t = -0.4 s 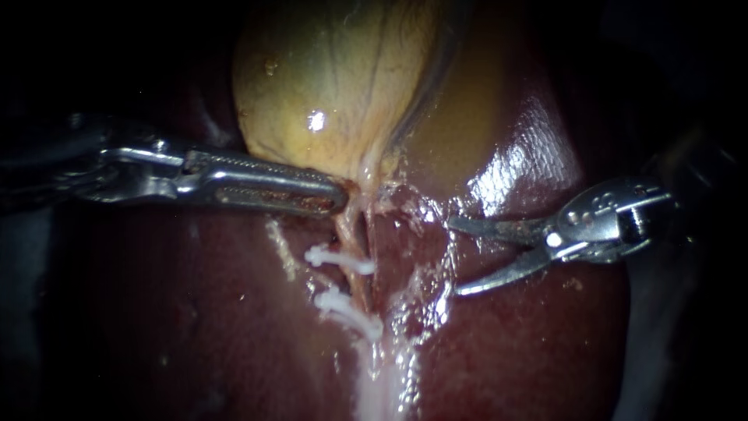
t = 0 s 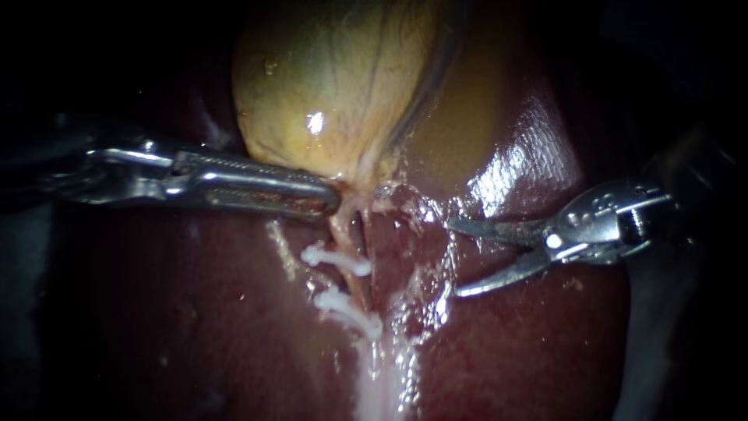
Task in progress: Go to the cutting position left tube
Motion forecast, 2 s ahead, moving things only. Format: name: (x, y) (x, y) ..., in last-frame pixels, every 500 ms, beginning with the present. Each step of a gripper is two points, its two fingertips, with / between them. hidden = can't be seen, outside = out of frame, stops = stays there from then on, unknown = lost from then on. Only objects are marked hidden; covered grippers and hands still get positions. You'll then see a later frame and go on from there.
tissue tube with white clips: (348, 269) (326, 261) stops
left gripper: (339, 205)/(340, 195) (294, 206)/(299, 194) (297, 207)/(301, 196) stops
right gripper: (446, 225)/(456, 292) (436, 228)/(443, 299) (398, 238)/(393, 303) (361, 248)/(343, 307) (331, 256)/(303, 310)

